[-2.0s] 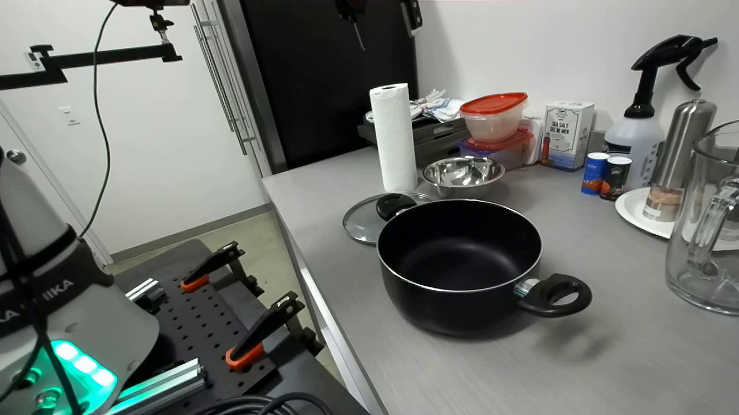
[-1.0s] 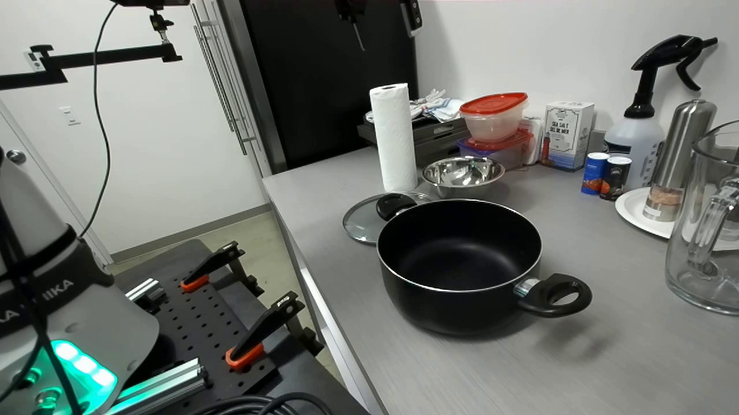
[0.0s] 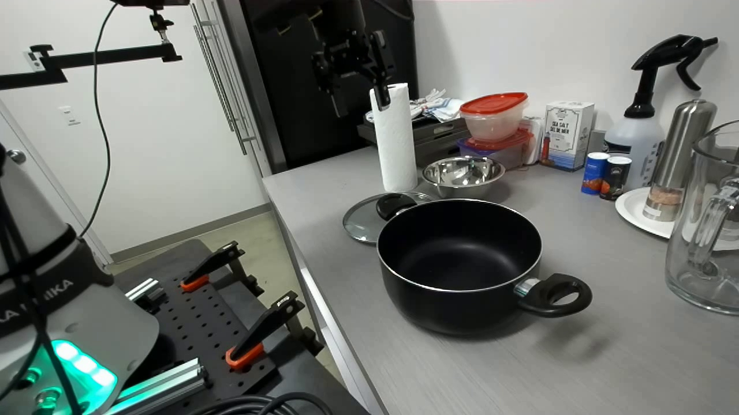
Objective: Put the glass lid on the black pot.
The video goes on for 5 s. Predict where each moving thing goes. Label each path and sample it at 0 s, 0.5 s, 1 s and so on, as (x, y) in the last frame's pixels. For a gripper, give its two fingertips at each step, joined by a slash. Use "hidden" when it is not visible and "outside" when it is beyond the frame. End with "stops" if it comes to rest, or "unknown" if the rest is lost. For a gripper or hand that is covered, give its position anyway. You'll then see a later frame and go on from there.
glass lid with black knob: (389, 218) (389, 218) (389, 218) (389, 218) (389, 218) (389, 218) (389, 218) (388, 219) (381, 220) (359, 222) (341, 217)
gripper: (384, 109)/(346, 115) (392, 132)/(356, 137) (405, 156)/(371, 158) (410, 185)/(376, 185) (408, 200)/(376, 198) (407, 202)/(374, 201) (403, 204)/(378, 203) (400, 205)/(382, 204) (391, 206)/(374, 206) (369, 206)/(352, 206) (348, 204)/(330, 205)

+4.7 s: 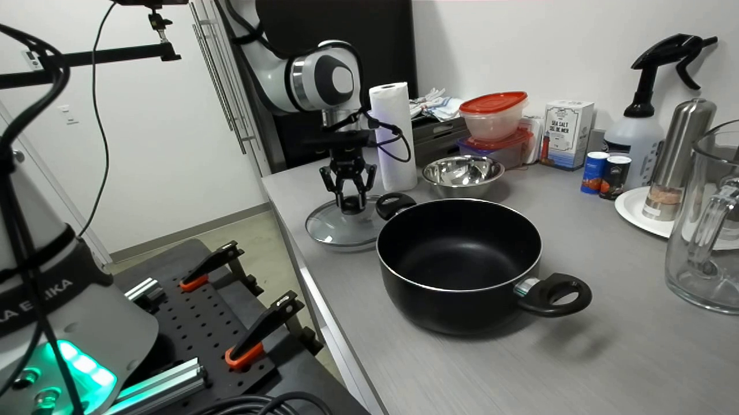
glass lid with black knob: (352, 221) (336, 215) (323, 199) (316, 175) (336, 159) (368, 161) (397, 171) (425, 182) (449, 194) (460, 210) (464, 224)
gripper: (362, 206)/(344, 207) (343, 201)/(325, 202) (329, 184)/(311, 187) (320, 157)/(301, 162) (339, 138)/(319, 142) (372, 142)/(350, 144) (404, 151)/(379, 151) (429, 161)/(403, 160) (457, 170)/(428, 169) (468, 187)/(439, 185) (471, 205)/(442, 202)

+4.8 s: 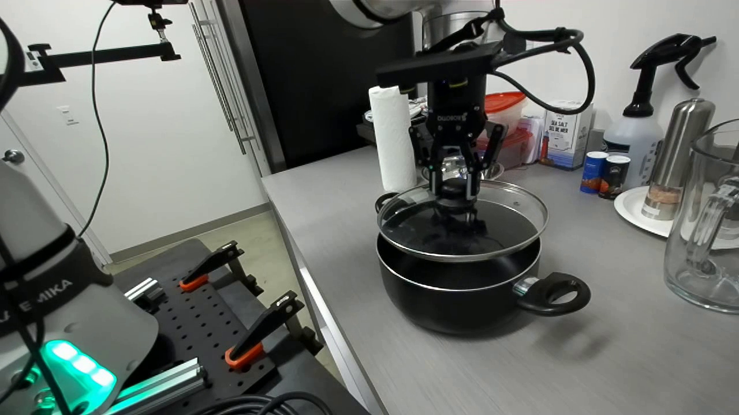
glass lid with black knob: (463, 220) (466, 230) (467, 235) (465, 234) (465, 235) (461, 239) (455, 244) stops
gripper: (470, 198)/(441, 195) (475, 213)/(446, 209) (475, 216)/(446, 212) (474, 215)/(445, 211) (474, 215)/(444, 212) (468, 220)/(438, 217) (464, 223)/(434, 220) (461, 224)/(431, 221) (470, 218)/(421, 215) (472, 213)/(415, 210) (464, 214)/(407, 210)

